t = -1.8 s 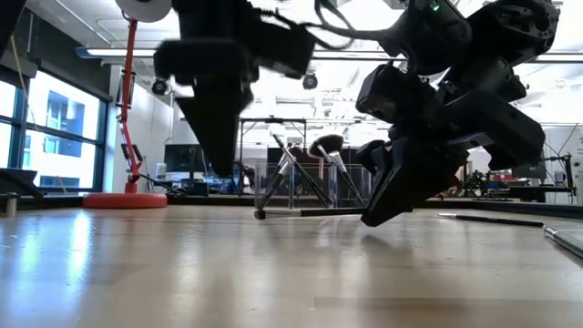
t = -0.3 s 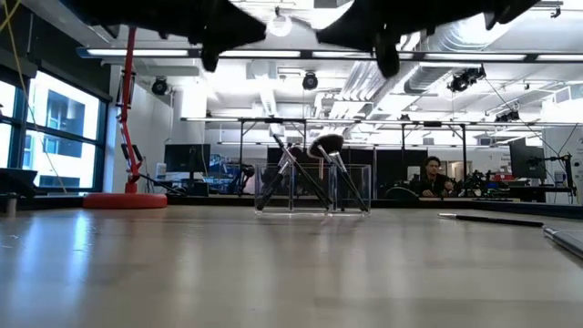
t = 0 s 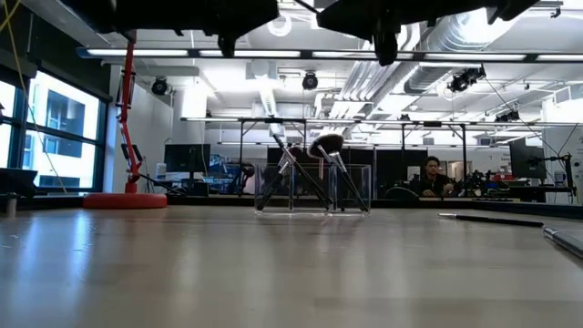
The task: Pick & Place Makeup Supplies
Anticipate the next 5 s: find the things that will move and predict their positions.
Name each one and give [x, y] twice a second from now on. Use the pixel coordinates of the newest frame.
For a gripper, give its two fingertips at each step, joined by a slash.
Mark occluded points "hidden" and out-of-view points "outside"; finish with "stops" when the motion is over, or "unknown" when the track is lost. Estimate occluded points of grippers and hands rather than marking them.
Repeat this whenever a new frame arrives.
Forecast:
small black makeup brush: [297, 2] [297, 3] [297, 3] [297, 4] [297, 8] [302, 28] [302, 56] [291, 86] [299, 114] [318, 161] [318, 177]
robot's left gripper: [277, 12]/[277, 5] [304, 25]/[304, 6] [304, 26]/outside [303, 22]/outside [306, 16]/[307, 10] [307, 14]/[307, 13] [303, 47]/[303, 45] [294, 75]/[295, 74] [300, 111]/[301, 110] [314, 143]/[316, 142] [315, 136]/[320, 134]
robot's right gripper: [319, 17]/[319, 18] [316, 19]/[317, 21] [316, 20]/[317, 22] [317, 23]/[317, 23] [317, 25]/[318, 26] [318, 27]/[319, 30] [319, 38]/[324, 47] [353, 113]/[359, 121] [394, 157]/[399, 159] [394, 163]/[397, 163] [401, 169]/[404, 169]

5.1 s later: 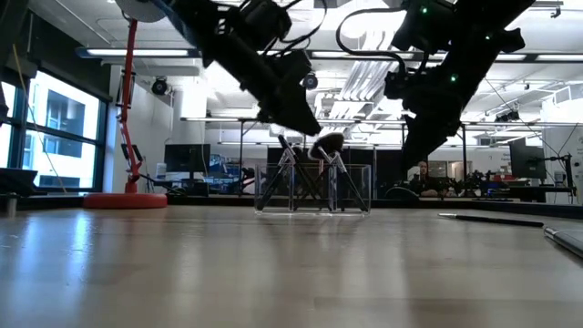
thin pointed makeup brush: [491, 220] [491, 220] [491, 220] [491, 220] [491, 220] [491, 220] [488, 220] [468, 216] [433, 216] [412, 227] [411, 227]
robot's left gripper: [314, 135]/[319, 132] [318, 100]/[322, 95] [294, 116]/[297, 110] [271, 128]/[272, 123] [234, 118]/[234, 114] [239, 106]/[239, 101] [239, 106]/[239, 101] [238, 105]/[238, 99] [254, 108]/[255, 103] [259, 134]/[259, 129] [277, 144]/[275, 138]
robot's right gripper: [401, 169]/[404, 169] [386, 160]/[389, 161] [387, 156]/[392, 157] [391, 134]/[391, 134] [451, 187]/[451, 187] [483, 197]/[490, 196] [490, 229]/[503, 227] [493, 232]/[494, 231] [437, 219]/[437, 219] [425, 224]/[425, 224] [424, 224]/[424, 224]

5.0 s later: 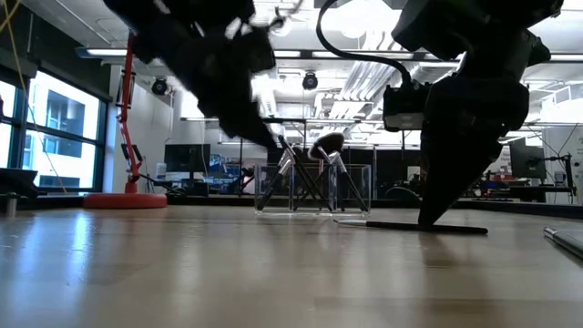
thin pointed makeup brush: [411, 227] [410, 227] [408, 227] [406, 227] [404, 227] [386, 226] [379, 220] [379, 224] [379, 224] [378, 224] [367, 221]
robot's left gripper: [277, 144]/[275, 138] [311, 181]/[309, 177] [341, 211]/[338, 210] [344, 219]/[341, 222] [336, 232]/[335, 233] [316, 234]/[316, 234] [324, 199]/[324, 199] [323, 196]/[323, 196] [321, 224]/[321, 226] [312, 243]/[312, 243] [311, 223]/[311, 223]
robot's right gripper: [424, 224]/[424, 224] [424, 223]/[424, 223] [422, 222]/[422, 222] [420, 221]/[420, 221] [418, 220]/[418, 220] [418, 218]/[418, 218] [387, 158]/[387, 159] [391, 159]/[389, 163] [388, 156]/[386, 161] [388, 155]/[385, 161] [396, 177]/[389, 179]

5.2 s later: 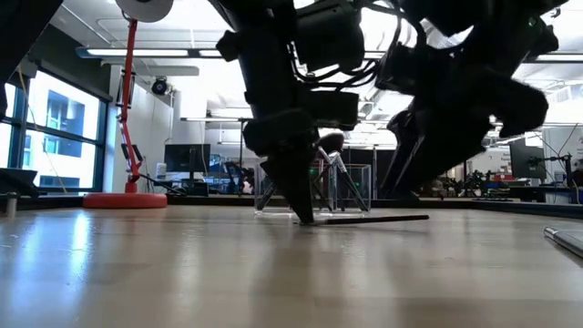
thin pointed makeup brush: [363, 220] [361, 220] [363, 221] [363, 221] [363, 221] [356, 215] [319, 181] [297, 143] [299, 137] [303, 149] [306, 159]
robot's left gripper: [308, 219]/[308, 219] [305, 220]/[305, 220] [306, 219]/[306, 219] [307, 218]/[307, 219] [293, 192]/[294, 191] [236, 175]/[237, 172] [201, 154]/[202, 151] [205, 157]/[206, 154] [184, 145]/[185, 141] stops
robot's right gripper: [394, 193]/[384, 190] [392, 229]/[386, 223] [398, 237]/[397, 236] [400, 238]/[399, 238] [403, 240]/[402, 240] [396, 236]/[395, 236] [352, 195]/[352, 195] [302, 145]/[303, 145] [300, 137]/[301, 137] [306, 151]/[306, 151] [307, 157]/[309, 158]

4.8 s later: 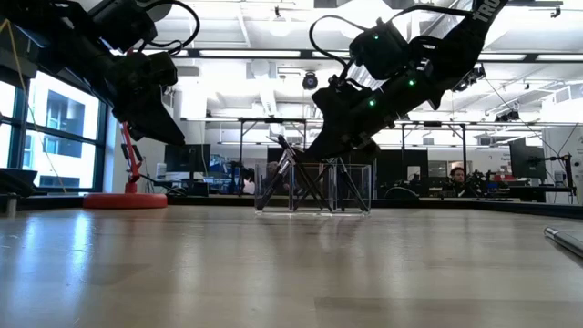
thin pointed makeup brush: [305, 157] [306, 162] [302, 178] stops
robot's left gripper: [184, 143]/[183, 138] [184, 143]/[183, 139] [184, 143]/[184, 138] [184, 143]/[184, 138] [190, 137]/[191, 131] [186, 148]/[189, 142] [181, 154]/[183, 148] [172, 149]/[169, 142] [170, 147]/[164, 140] stops
robot's right gripper: [307, 156]/[307, 156] [308, 160]/[309, 161] [308, 161]/[312, 162] [307, 137]/[310, 140] [354, 129]/[354, 129] [451, 153]/[451, 153] [552, 144]/[552, 144] outside [571, 182]/[580, 181] [530, 188]/[567, 183] [547, 269]/[578, 269]

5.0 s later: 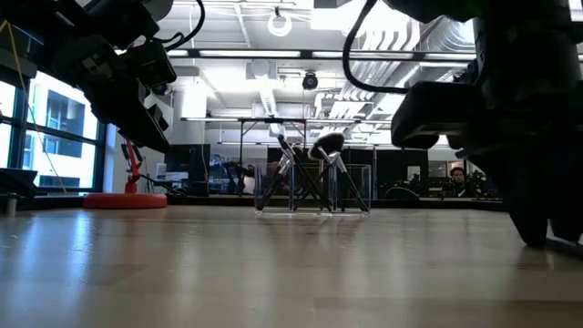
thick-handled black and silver makeup brush: [561, 244] [434, 231] [347, 220] [344, 220] [344, 220] [342, 220] [339, 220] [337, 220] stops
robot's left gripper: [167, 149]/[161, 143] [172, 147]/[167, 140] [186, 132]/[185, 122] [190, 138]/[191, 128] [191, 146]/[192, 138] [213, 147]/[213, 137] [233, 146]/[232, 136] [250, 167]/[247, 164] [283, 204]/[282, 203] [284, 227]/[285, 228] [288, 215]/[288, 216]
robot's right gripper: [547, 269]/[578, 269] [450, 250]/[451, 249] [340, 220]/[341, 220] [331, 198]/[331, 198] [331, 191]/[331, 191] [352, 201]/[354, 201] [349, 220]/[352, 217] [363, 241]/[362, 240] stops

